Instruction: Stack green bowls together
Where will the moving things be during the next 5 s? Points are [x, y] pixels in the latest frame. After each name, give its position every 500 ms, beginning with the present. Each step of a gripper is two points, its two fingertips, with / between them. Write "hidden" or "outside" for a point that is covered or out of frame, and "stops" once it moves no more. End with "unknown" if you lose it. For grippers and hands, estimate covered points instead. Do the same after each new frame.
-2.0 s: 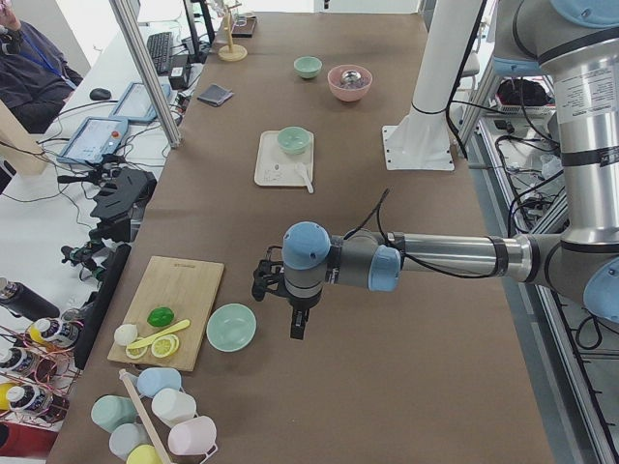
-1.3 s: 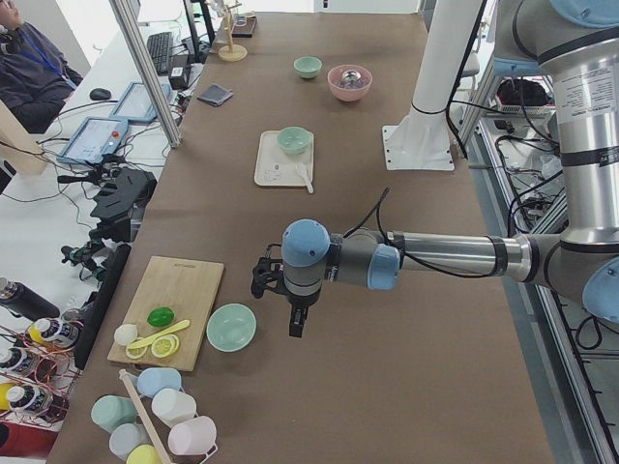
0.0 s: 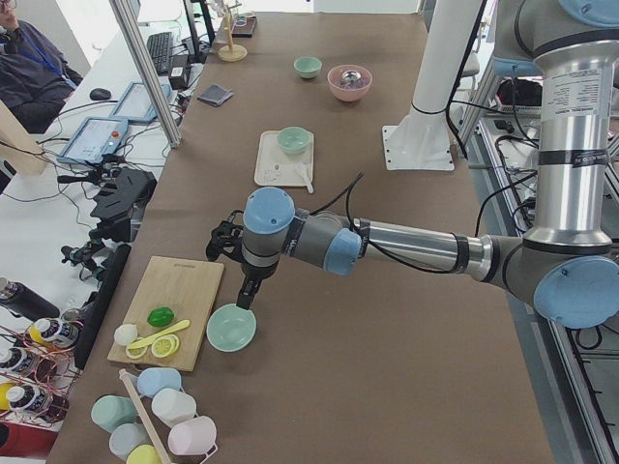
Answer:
green bowl: [231, 327] [231, 327] [231, 327] [231, 327] [231, 327] [231, 327] [231, 326] [226, 313] [221, 300] [217, 287] [237, 236]
robot's left gripper: [245, 303]/[260, 271] [215, 311]/[231, 280] [197, 342]/[213, 310] [207, 363]/[221, 331] [216, 366]/[228, 334] [220, 370]/[231, 340] [223, 366]/[230, 347] [225, 359]/[228, 351] [224, 351]/[225, 348] [211, 311]/[212, 310] [217, 243]/[218, 242]
robot's right gripper: [306, 3]/outside [301, 8]/outside [296, 17]/[293, 9] [293, 25]/[290, 17] stops

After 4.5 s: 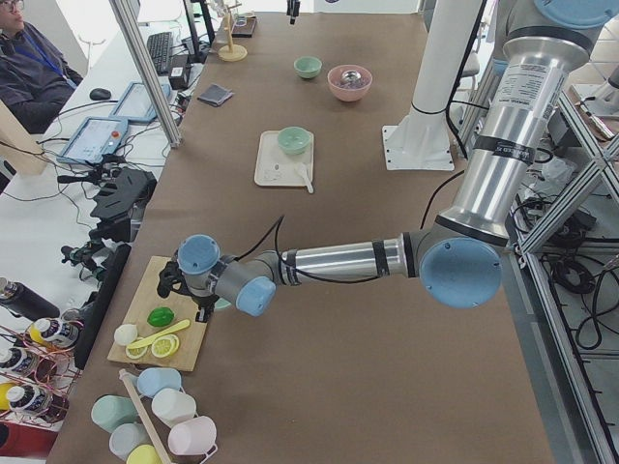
green bowl: [217, 287] [237, 236] [257, 184] [274, 141] [282, 137] [289, 132] [294, 130] [294, 132] stops
robot's left gripper: [211, 311]/[211, 310] [218, 243]/[218, 242] [252, 185]/[252, 184] [277, 151]/[277, 150] [292, 136]/[292, 135] [295, 136]/[295, 135] [297, 140]/[297, 140] [297, 142]/[296, 141] [295, 144]/[295, 143] stops

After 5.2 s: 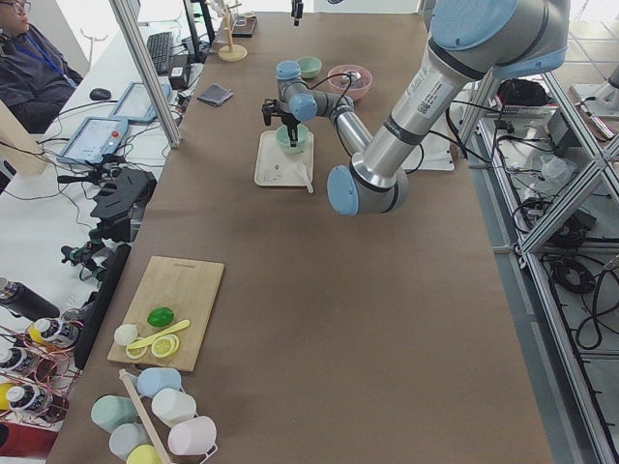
robot's left gripper: [293, 147]/[293, 146] [292, 148]/[291, 139] [287, 155]/[288, 137] [257, 193]/[266, 173] [258, 251]/[268, 227] [268, 272]/[277, 246] [268, 273]/[277, 247] stops
robot's right gripper: [294, 27]/[291, 18] [294, 27]/[291, 18] [294, 31]/[292, 22] [298, 39]/[297, 30] [299, 50]/[299, 42] [301, 60]/[301, 53] [306, 60]/[306, 55] [307, 61]/[307, 58] [307, 62]/[307, 59] [307, 61]/[307, 60] [296, 60]/[296, 60]

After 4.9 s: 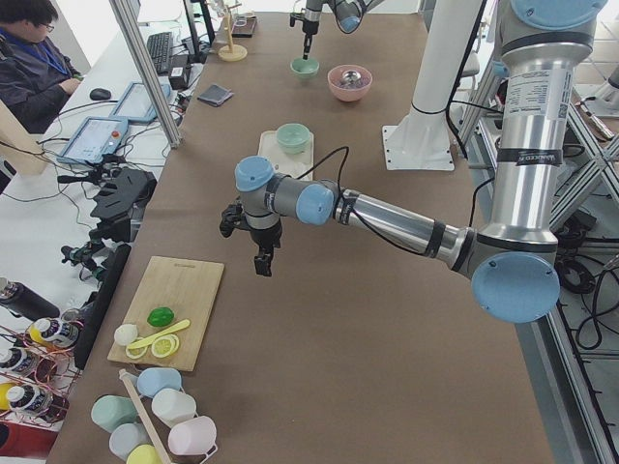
green bowl: [305, 68] [292, 74] [281, 80] [286, 97] [291, 114] [293, 124] [294, 125] stops
robot's left gripper: [269, 276]/[277, 250] [272, 288]/[280, 260] [271, 335]/[282, 301] [285, 364]/[295, 328] [293, 371]/[302, 334] stops
robot's right gripper: [299, 60]/[299, 60] [283, 62]/[283, 62] [282, 73]/[283, 73] [289, 91]/[290, 90] [296, 108]/[296, 107] [296, 114]/[297, 114] stops

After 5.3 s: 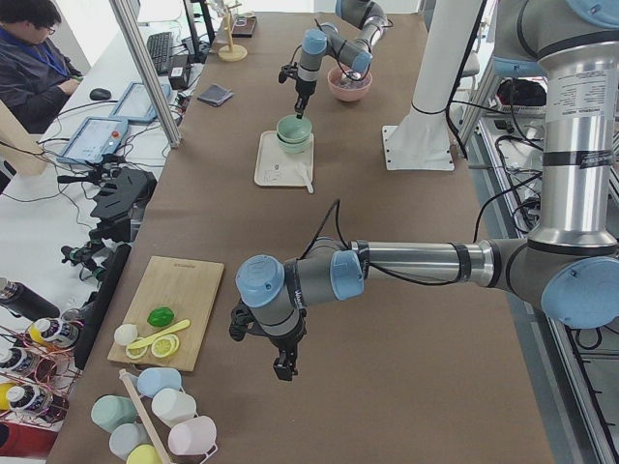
robot's left gripper: [294, 372]/[302, 335] [293, 372]/[302, 335] [293, 372]/[302, 335] [293, 372]/[302, 335] [293, 371]/[301, 334] [299, 352]/[303, 315] [308, 346]/[309, 309] [307, 345]/[307, 309] [309, 348]/[309, 312] [315, 362]/[313, 324] [313, 360]/[311, 323]
robot's right gripper: [297, 119]/[297, 119] [296, 124]/[296, 123] [295, 126]/[295, 125] [293, 126]/[297, 117] [285, 100]/[288, 89] [282, 63]/[281, 53] [296, 36]/[292, 26] [315, 10]/outside [331, 9]/[328, 0] stops

